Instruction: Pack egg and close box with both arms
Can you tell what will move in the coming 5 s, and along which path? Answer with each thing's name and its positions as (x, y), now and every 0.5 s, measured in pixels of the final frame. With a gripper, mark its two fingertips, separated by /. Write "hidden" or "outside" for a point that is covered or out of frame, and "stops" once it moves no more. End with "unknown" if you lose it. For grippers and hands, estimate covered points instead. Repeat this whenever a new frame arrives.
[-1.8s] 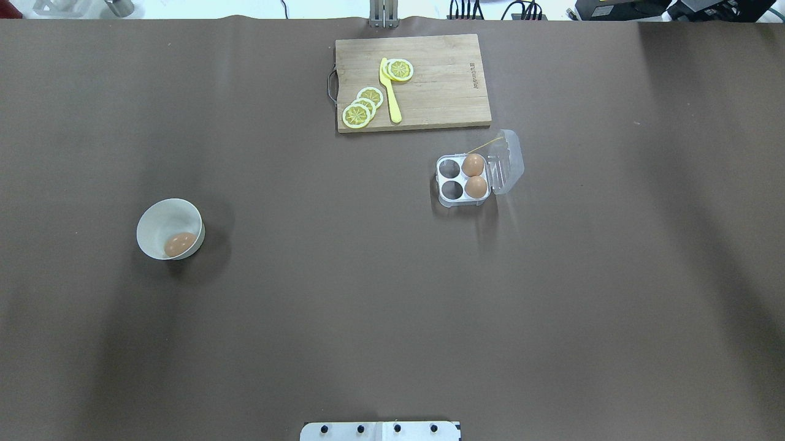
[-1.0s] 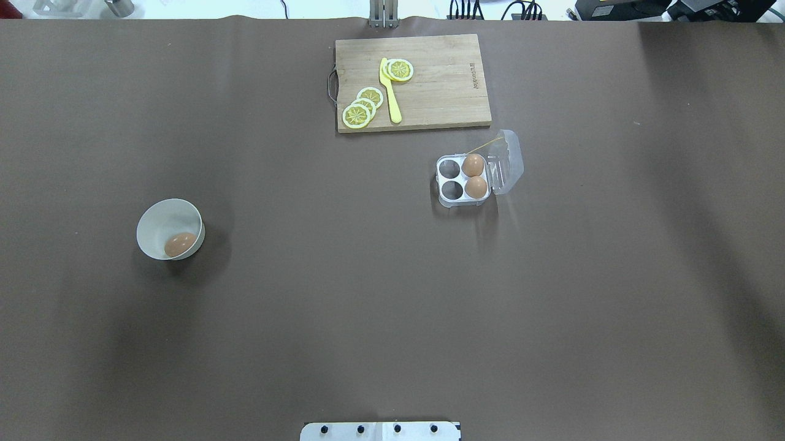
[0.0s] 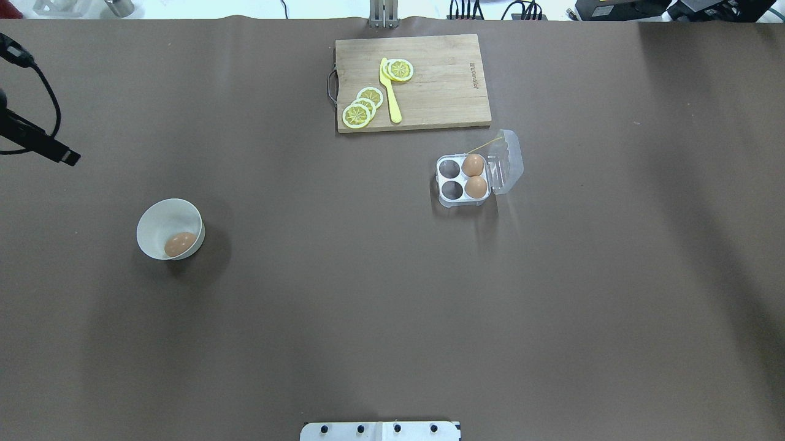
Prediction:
robot's left gripper: (51, 141)/(85, 163) (109, 171)/(139, 198) (145, 205)/(168, 231) (157, 223)/(177, 248) (160, 229)/(179, 252) (169, 225)/(188, 248) (170, 224)/(188, 246) (170, 226)/(187, 246) (172, 227)/(187, 245) (176, 226)/(191, 244) (179, 230)/(194, 247)

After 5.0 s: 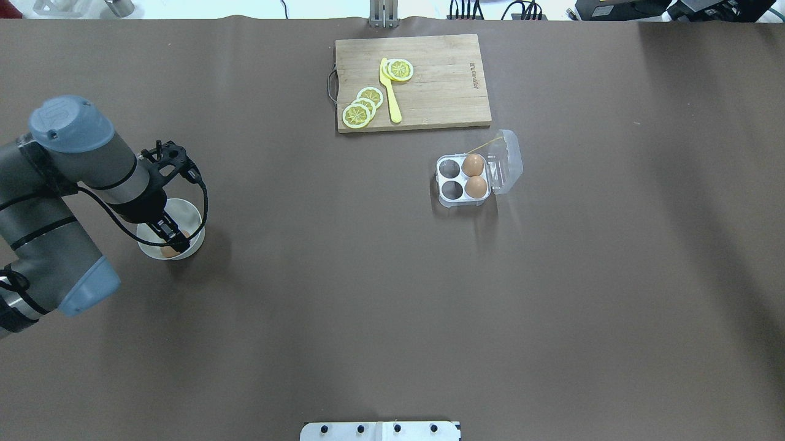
brown egg: (175, 245) (179, 246) (179, 244) (179, 239) (182, 220) (220, 188) (263, 160) (324, 155) (391, 166) (432, 170) (439, 161)
robot's left gripper: (179, 229)/(193, 247) (180, 235)/(195, 252) (180, 236)/(194, 252) (183, 235)/(194, 249) (179, 213)/(191, 228) (205, 184)/(220, 198) (260, 153)/(278, 164) (317, 149)/(335, 157) (384, 163)/(404, 171) (426, 168)/(447, 176) (432, 159)/(454, 166)

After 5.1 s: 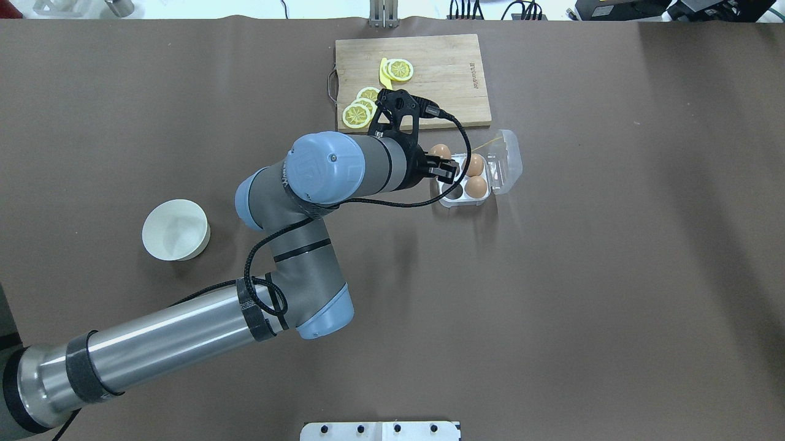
brown egg: (439, 159) (440, 156) (443, 159) (450, 162) (450, 165) (450, 169) (451, 174) (453, 175) hidden (453, 189) (453, 189)
robot's left gripper: (431, 157)/(453, 164) (432, 153)/(453, 160) (434, 156)/(456, 163) (441, 158)/(463, 165) (441, 156)/(463, 163) (442, 163)/(463, 170) (448, 167)/(470, 174) (451, 167)/(473, 174) (447, 166)/(477, 176) (428, 156)/(458, 168) (355, 135)/(383, 147)

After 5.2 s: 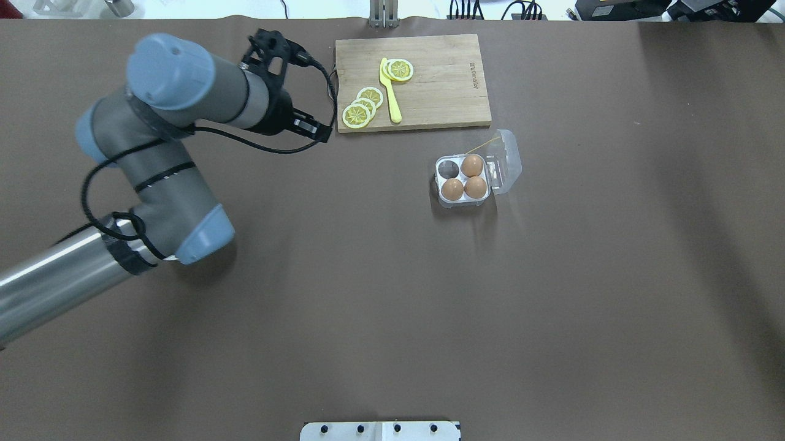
clear plastic egg box with hinged lid: (480, 170) (480, 170) (480, 170) (480, 170) (480, 170) (480, 170) (480, 170) (476, 171) (469, 174) (464, 178) (464, 178)
robot's left gripper: (300, 118)/(327, 132) (152, 87)/(176, 101) (29, 65)/(54, 81) outside outside outside outside outside outside outside outside
robot's right gripper: outside outside (777, 142)/outside (655, 178)/(697, 160) (594, 201)/(628, 185) (565, 178)/(594, 164) (556, 161)/(575, 150) (524, 158)/(542, 149) (495, 168)/(513, 160) (483, 170)/(503, 162) (533, 139)/(571, 127)

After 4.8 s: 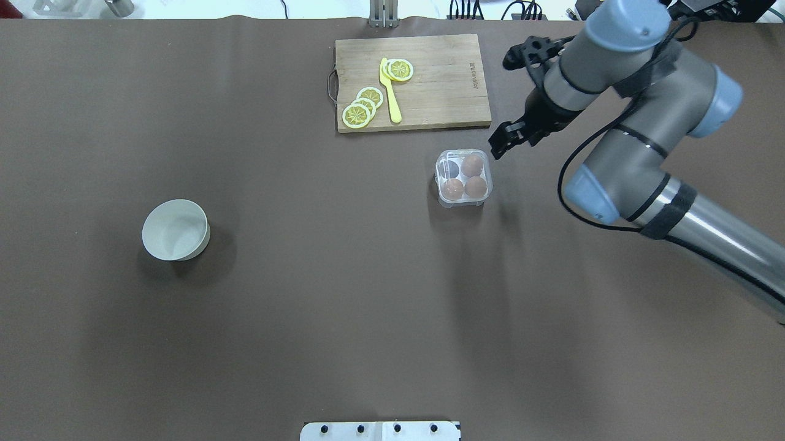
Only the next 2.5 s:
robot's right gripper: (500, 153)/(531, 142) (614, 118)/(654, 107) (750, 91)/outside outside outside outside

